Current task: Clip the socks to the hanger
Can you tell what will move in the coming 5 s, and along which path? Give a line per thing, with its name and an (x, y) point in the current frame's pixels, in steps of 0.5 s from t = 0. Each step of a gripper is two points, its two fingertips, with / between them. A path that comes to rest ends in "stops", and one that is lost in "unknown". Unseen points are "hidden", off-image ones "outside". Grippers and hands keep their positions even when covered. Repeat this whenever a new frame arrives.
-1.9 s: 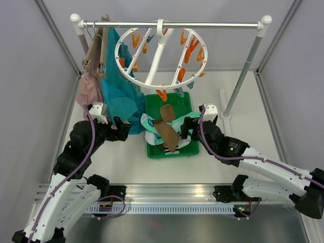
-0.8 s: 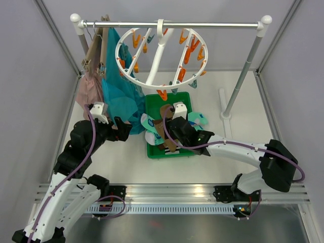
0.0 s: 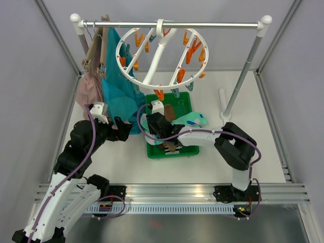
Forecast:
brown sock: (167, 135) (167, 135) (168, 135) (168, 133) (168, 129) (169, 128) (169, 128) (168, 128) (169, 131) (172, 133) (169, 136)
robot's left gripper: (115, 122)/(131, 125) (115, 123)/(131, 125) (117, 123)/(133, 126) (129, 120)/(142, 124) (139, 115)/(149, 122) (149, 109)/(156, 121) (158, 107)/(163, 121) (161, 105)/(166, 120) (165, 110)/(166, 120) (166, 117)/(166, 117) (164, 122)/(164, 122)
robot's right gripper: (151, 124)/(157, 122) (154, 124)/(155, 124) (158, 123)/(158, 123) (163, 122)/(163, 122) (170, 116)/(170, 116) (171, 111)/(171, 111) (169, 112)/(169, 112) (169, 114)/(169, 114) (167, 113)/(167, 113) (170, 111)/(170, 111) (184, 107)/(193, 104)

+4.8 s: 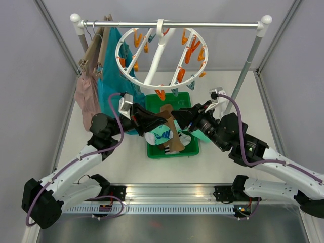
brown sock: (172, 132) (165, 139) (164, 139) (164, 138) (164, 136) (171, 131) (178, 125) (179, 121) stops
robot's left gripper: (167, 119)/(167, 119) (161, 123)/(161, 123) (160, 124)/(160, 124) (160, 123)/(160, 123) (161, 123)/(161, 123) (167, 117)/(167, 117) (178, 110)/(178, 110) (178, 103)/(178, 103) stops
robot's right gripper: (172, 111)/(180, 109) (188, 103)/(197, 100) (186, 91)/(200, 86) (186, 84)/(200, 79) (184, 81)/(194, 76) (184, 80)/(188, 79) (178, 87)/(182, 85) (178, 88)/(181, 87) (179, 87)/(183, 86) stops

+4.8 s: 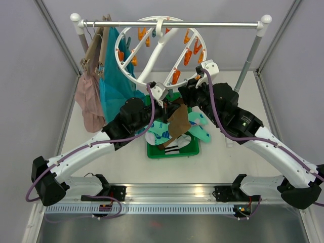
brown sock: (179, 120) (179, 118) (178, 117) (183, 116) (181, 116) (175, 115) (167, 114) (148, 117) (141, 115) (139, 114) (138, 113)
robot's left gripper: (180, 105)/(180, 105) (180, 103)/(180, 103) (178, 100)/(178, 100) (182, 100)/(182, 100) (181, 99)/(181, 99) (180, 98)/(180, 98) (164, 97)/(164, 97) (145, 98)/(145, 98) (135, 95)/(135, 95) stops
robot's right gripper: (181, 87)/(184, 85) (180, 87)/(184, 85) (181, 87)/(185, 85) (182, 86)/(186, 85) (181, 87)/(185, 85) (178, 90)/(190, 85) (187, 100)/(200, 94) (183, 119)/(195, 116) (191, 122)/(203, 122) (197, 117)/(210, 120) (196, 119)/(207, 124)

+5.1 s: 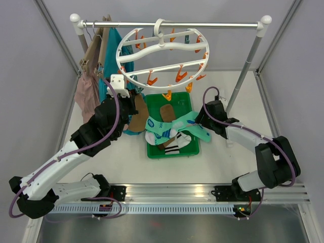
brown sock: (138, 113) (139, 113) (142, 115) (154, 120) stops
mint green patterned sock: (175, 123) (175, 123) (178, 120) (189, 113) (186, 120) (185, 132) (185, 136) (185, 135) (183, 137) (176, 137) (170, 138)
robot's left gripper: (134, 94)/(134, 94) (134, 94)/(134, 94) (135, 94)/(136, 94) (136, 96)/(142, 98) (158, 102)/(164, 107) (170, 107)/(176, 113) (179, 112)/(184, 118) (181, 113)/(186, 119) (184, 114)/(187, 118) (183, 119)/(183, 119) (174, 117)/(174, 117)
robot's right gripper: (196, 119)/(206, 124) (198, 120)/(200, 121) (202, 113)/(202, 113) (203, 99)/(203, 99) (196, 114)/(196, 114) (194, 120)/(194, 120) (195, 120)/(195, 120) (195, 119)/(195, 119) (194, 118)/(194, 118) (191, 117)/(194, 113) (187, 111)/(194, 102)

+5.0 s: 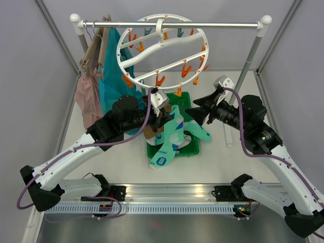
brown sock: (155, 120) (155, 120) (155, 120) (155, 120) (155, 120) (155, 119) (155, 117) (155, 112) stops
mint green patterned sock: (170, 138) (168, 137) (166, 137) (166, 137) (166, 137) (166, 136) (168, 132) (168, 127) stops
robot's left gripper: (173, 117)/(173, 117) (171, 116)/(171, 116) (169, 115)/(169, 115) (169, 116)/(169, 116) (169, 116)/(169, 116) (169, 116)/(169, 116) (170, 109)/(170, 109) (171, 101)/(171, 101) (172, 103)/(172, 103) (174, 102)/(174, 102) (173, 99)/(173, 99)
robot's right gripper: (186, 110)/(193, 101) (177, 104)/(188, 92) (173, 99)/(185, 88) (171, 96)/(183, 84) (170, 93)/(178, 85) (171, 90)/(175, 86) (172, 86)/(176, 83) stops

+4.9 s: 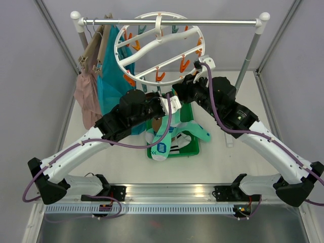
brown sock: (157, 112) (158, 112) (157, 112) (154, 113) (140, 112) (127, 110) hidden hidden hidden hidden hidden
mint green patterned sock: (167, 126) (168, 125) (167, 123) (165, 122) (151, 120) (138, 121) (134, 123) (130, 124) (133, 121) (132, 119) (131, 117)
round white clip hanger: (159, 49) (159, 49) (159, 49) (162, 52) (163, 55) (163, 57) (162, 56) (163, 57) (162, 55) stops
robot's left gripper: (173, 100)/(173, 100) (173, 98)/(173, 98) (172, 95)/(172, 95) (170, 99)/(170, 99) (149, 91)/(149, 91) (135, 90)/(135, 90) (126, 93)/(126, 93) (124, 96)/(124, 96) (122, 91)/(122, 91) (121, 87)/(121, 87) (121, 86)/(121, 86)
robot's right gripper: (174, 85)/(179, 83) (175, 84)/(179, 83) (175, 84)/(179, 83) (167, 89)/(182, 84) (179, 98)/(193, 94) (183, 108)/(198, 105) (188, 119)/(204, 119) (197, 127)/(213, 131) (201, 132)/(215, 137) (200, 132)/(213, 139) (202, 132)/(209, 137)

